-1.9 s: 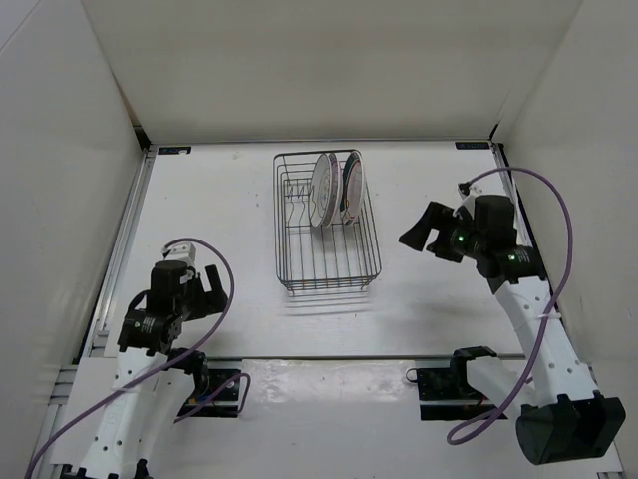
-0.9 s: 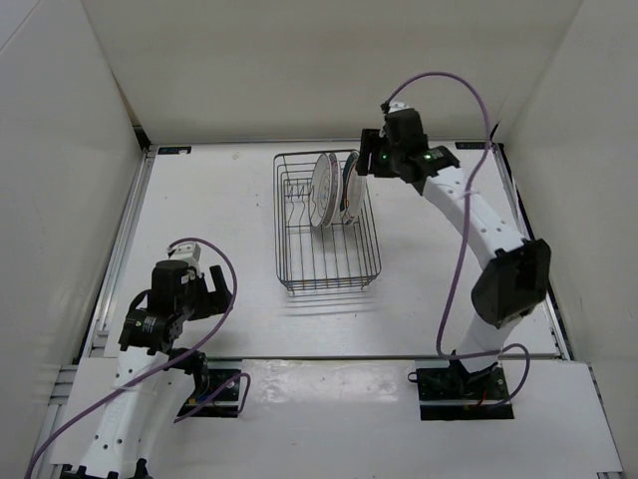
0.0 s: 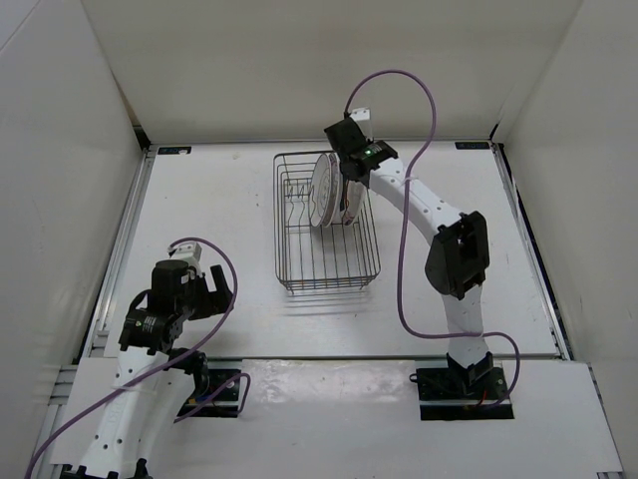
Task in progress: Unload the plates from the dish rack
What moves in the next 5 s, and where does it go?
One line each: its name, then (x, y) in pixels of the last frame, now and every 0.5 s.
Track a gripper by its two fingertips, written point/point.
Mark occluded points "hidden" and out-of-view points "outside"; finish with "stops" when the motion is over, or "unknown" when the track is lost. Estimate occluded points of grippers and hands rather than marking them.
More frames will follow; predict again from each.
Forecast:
plate with green and red rim: (352, 188) (352, 178) (415, 186) (430, 225) (424, 239) (421, 239) (419, 241) stops
robot's right gripper: (365, 170)/(366, 170) (368, 160)/(368, 160) (433, 143)/(433, 143) (463, 237)/(463, 237) (455, 244)/(455, 244) (450, 247)/(451, 248) (446, 253)/(450, 258) (443, 264)/(450, 271) (411, 191)/(437, 203) (338, 181)/(367, 180) (337, 180)/(362, 177)

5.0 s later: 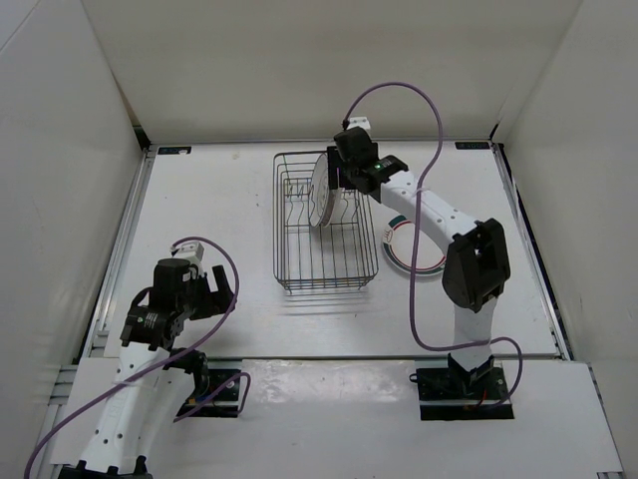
plate with green and red rim: (331, 190) (330, 190) (329, 188) (335, 180) (379, 196) (408, 207) (420, 215) (426, 231) (416, 228) (413, 236) (414, 237)
robot's right gripper: (337, 180)/(362, 177) (337, 181)/(350, 180) (335, 179)/(347, 177) (343, 159)/(356, 157) (397, 141)/(412, 141) (441, 164)/(456, 167) (454, 185)/(467, 189) (454, 213)/(465, 217) (462, 244)/(462, 244) (459, 251)/(459, 251) (429, 248)/(447, 254)

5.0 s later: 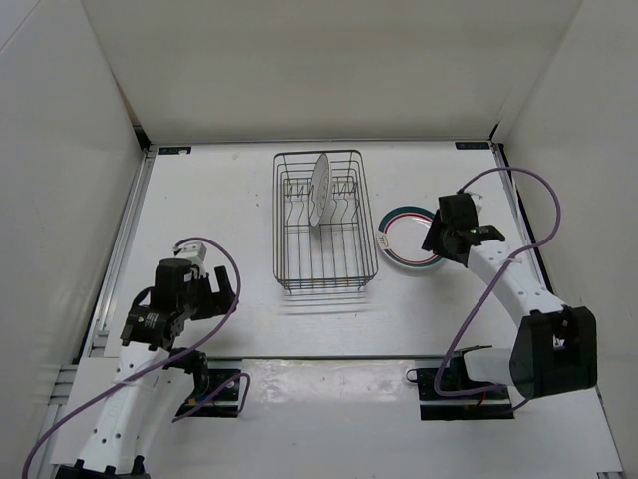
white plate with thin dark rim: (319, 190) (319, 190) (319, 190) (319, 190) (320, 190) (320, 185) (313, 157) (235, 174) (196, 236) (192, 260) (193, 262)
robot's left gripper: (204, 303)/(236, 299) (222, 253)/(252, 249) (281, 174)/(311, 180) (330, 168)/(355, 180) (328, 175)/(346, 185) (333, 185)/(333, 185) (323, 172)/(324, 173) (257, 160)/(258, 161) (210, 249)/(211, 249) (216, 259)/(222, 259) (216, 264)/(242, 266)
robot's right gripper: (430, 246)/(448, 252) (435, 283)/(457, 290) (426, 295)/(449, 300) (419, 297)/(442, 301) (416, 297)/(439, 301) stops

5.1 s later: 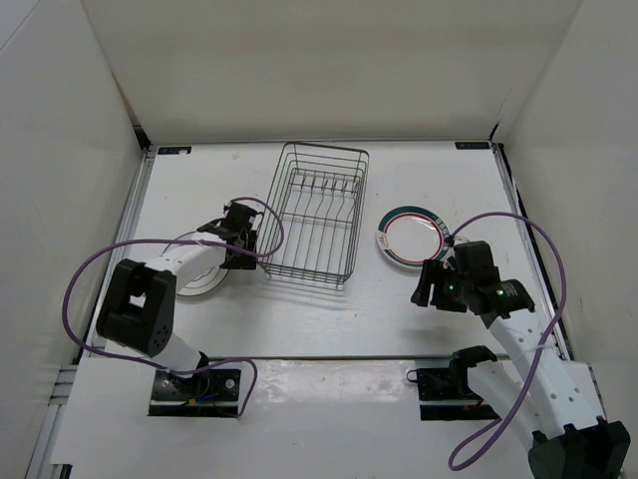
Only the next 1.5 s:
robot's left gripper: (215, 264)/(243, 266) (230, 264)/(260, 268) (218, 259)/(251, 263) (199, 256)/(236, 259)

